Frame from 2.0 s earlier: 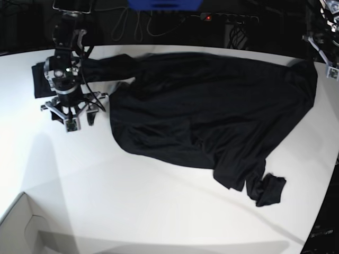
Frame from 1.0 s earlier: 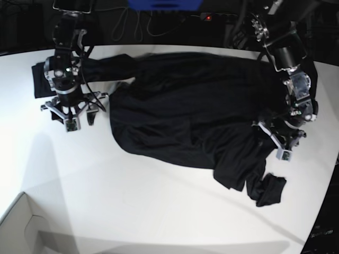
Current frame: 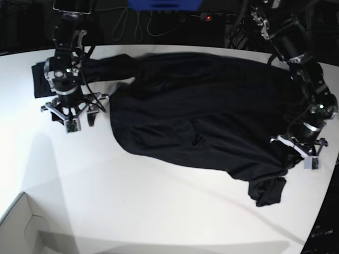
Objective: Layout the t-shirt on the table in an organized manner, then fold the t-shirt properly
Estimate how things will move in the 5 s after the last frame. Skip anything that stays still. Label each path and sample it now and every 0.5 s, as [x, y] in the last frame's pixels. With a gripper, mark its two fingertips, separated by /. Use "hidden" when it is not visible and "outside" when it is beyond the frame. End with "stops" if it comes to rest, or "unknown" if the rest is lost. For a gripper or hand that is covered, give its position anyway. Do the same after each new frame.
black long-sleeved t-shirt: [203, 111] [204, 108] [204, 107] [204, 107] [191, 117] [174, 127] [167, 129] [170, 127] [172, 126] stops
robot's left gripper: [285, 165]/[283, 165] [328, 123]/[326, 123] [321, 105]/[320, 106] [321, 105]/[320, 106] [310, 119]/[308, 119] [285, 148]/[280, 148] [286, 113]/[281, 113] [275, 110]/[269, 110] [296, 82]/[291, 82] [323, 95]/[318, 96] [277, 113]/[272, 113]
robot's right gripper: [91, 124]/[73, 126] [91, 124]/[74, 126] [134, 137]/[117, 145] [179, 140]/[179, 140] [114, 162]/[114, 162] [77, 162]/[76, 162] [73, 160]/[73, 160] [72, 166]/[72, 166] [74, 168]/[74, 168] [87, 159]/[87, 159] [92, 147]/[91, 147]

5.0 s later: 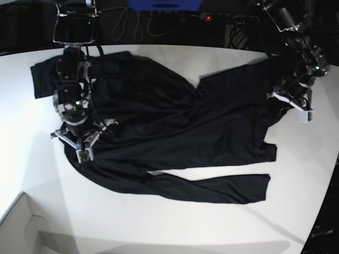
black long-sleeved t-shirt: [173, 124] [175, 129] [177, 133] [176, 132] [175, 123] [176, 122] [175, 122] [179, 123] [182, 127] [183, 127] [185, 128]
robot's left gripper: [277, 113]/[272, 113] [288, 126]/[283, 127] [295, 153]/[290, 154] [267, 137]/[262, 138] [268, 85]/[262, 84] [297, 112]/[292, 113] [269, 132]/[264, 133] [267, 154]/[262, 156] [273, 188]/[268, 190] [280, 152]/[275, 153] [274, 132]/[269, 133]
robot's right gripper: [92, 147]/[91, 147] [100, 157]/[100, 157] [97, 190]/[97, 190] [101, 174]/[101, 174] [98, 169]/[98, 169] [103, 165]/[102, 165] [102, 160]/[101, 160] [100, 158]/[99, 158] [93, 147]/[92, 147] [92, 160]/[92, 160] [111, 178]/[110, 178]

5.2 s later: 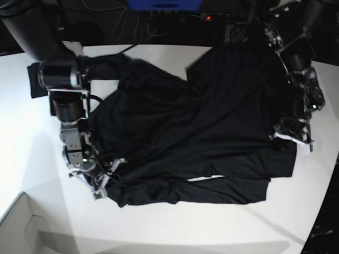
black long-sleeved t-shirt: [185, 129] [175, 135] [170, 136] [165, 137] [160, 143] [158, 146] [158, 146] [160, 146] [164, 145] [166, 145] [166, 144]
robot's left gripper: [279, 144]/[275, 146] [266, 184]/[262, 186] [262, 178]/[257, 178] [254, 112]/[249, 112] [259, 152]/[254, 153] [264, 193]/[258, 194] [274, 151]/[268, 151] [268, 104]/[262, 103] [300, 108]/[294, 108] [319, 86]/[314, 87] [269, 86]/[263, 84]
robot's right gripper: [108, 177]/[108, 177] [67, 174]/[67, 174] [51, 182]/[50, 182] [109, 142]/[108, 142] [101, 109]/[100, 109] [91, 87]/[90, 87] [58, 69]/[57, 69] [78, 67]/[77, 67] [168, 53]/[167, 53] [209, 74]/[209, 74] [210, 104]/[209, 104]

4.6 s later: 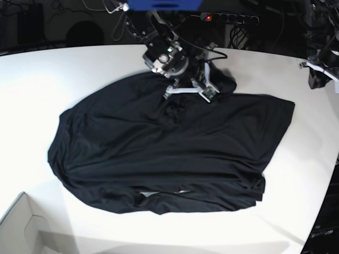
robot's left gripper: [317, 85]/[311, 86] [254, 87]/[247, 84] [207, 80]/[201, 76] [250, 81]/[244, 77] [232, 91]/[226, 86] [197, 70]/[192, 65] [248, 86]/[242, 81] [226, 84]/[222, 80] [195, 72]/[195, 72] [245, 76]/[245, 76] [282, 96]/[282, 96]
robot's right gripper: [208, 80]/[208, 81] [217, 105]/[216, 106] [196, 127]/[195, 127] [150, 128]/[149, 128] [124, 121]/[123, 121] [99, 118]/[98, 119] [92, 115]/[91, 116] [91, 116]/[90, 116] [91, 117]/[90, 117] [91, 117]/[91, 117] [118, 102]/[117, 102]

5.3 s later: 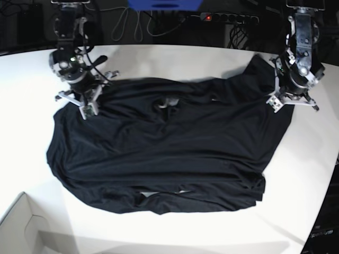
black long-sleeved t-shirt: [166, 142] [161, 135] [159, 134] [156, 134] [155, 133] [154, 132] [154, 132] [157, 130] [159, 127] stops
robot's left gripper: [285, 92]/[285, 92] [272, 85]/[272, 85] [245, 65]/[244, 65] [267, 70]/[267, 70] [285, 69]/[284, 69] [279, 81]/[279, 81] [275, 98]/[275, 98] [278, 92]/[278, 92] [294, 83]/[294, 83] [294, 83]/[294, 83] [291, 100]/[291, 100]
robot's right gripper: [98, 99]/[97, 100] [69, 99]/[68, 99] [57, 112]/[57, 113] [91, 98]/[91, 99] [95, 82]/[94, 82] [77, 72]/[77, 73] [76, 83]/[75, 83] [84, 102]/[83, 102] [86, 88]/[86, 89] [87, 80]/[86, 80] [79, 92]/[78, 92]

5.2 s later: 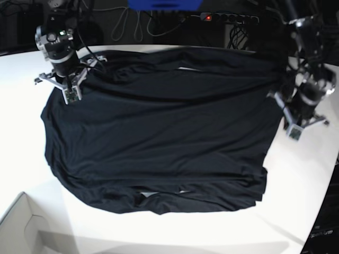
black long-sleeved t-shirt: [160, 126] [160, 126] [166, 128] [170, 127] [170, 125] [170, 126] [168, 128] [162, 131] [159, 134] [157, 141] [153, 150]
robot's left gripper: [285, 124]/[285, 124] [263, 135]/[263, 135] [280, 119]/[280, 119] [280, 122]/[280, 122] [276, 121]/[276, 121] [286, 113]/[286, 113] [271, 98]/[271, 98] [269, 125]/[269, 125] [269, 127]/[269, 127] [268, 128]/[268, 128] [259, 147]/[259, 147]
robot's right gripper: [80, 92]/[79, 92] [78, 92]/[77, 92] [80, 97]/[79, 98] [81, 100]/[80, 101] [81, 123]/[81, 124] [78, 154]/[78, 154] [76, 164]/[76, 164] [65, 141]/[64, 141] [82, 89]/[82, 89] [83, 134]/[83, 134] [73, 162]/[72, 162]

